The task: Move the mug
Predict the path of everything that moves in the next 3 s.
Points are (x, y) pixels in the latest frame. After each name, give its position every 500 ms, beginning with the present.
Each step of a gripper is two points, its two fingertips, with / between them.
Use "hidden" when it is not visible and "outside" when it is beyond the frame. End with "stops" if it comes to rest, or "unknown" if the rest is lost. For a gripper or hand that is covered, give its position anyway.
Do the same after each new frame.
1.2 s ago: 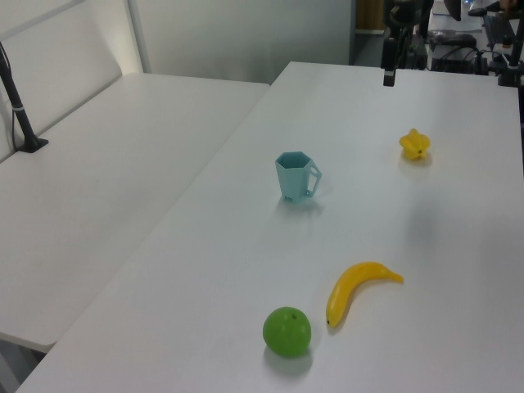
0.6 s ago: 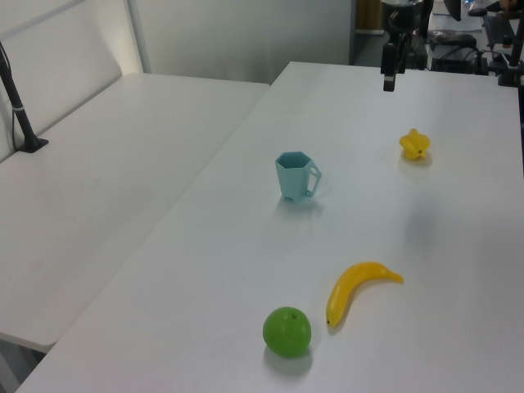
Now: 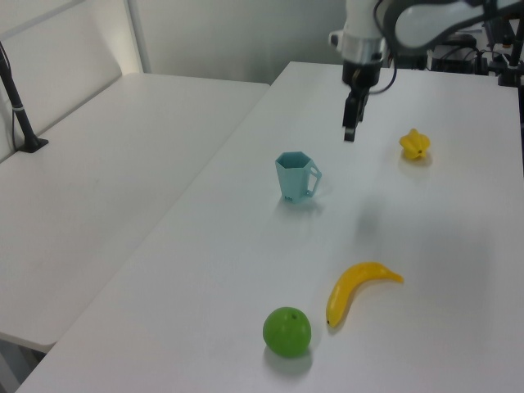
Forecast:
light blue hexagonal mug: (296, 176) (296, 176) (293, 174) (311, 172) (356, 170) (373, 184) (374, 183)
robot gripper: (349, 140)/(348, 126) (321, 180)/(321, 168) (310, 192)/(310, 185) (332, 186)/(331, 182) (379, 182)/(378, 177) (395, 196)/(392, 188) (395, 165)/(391, 155)

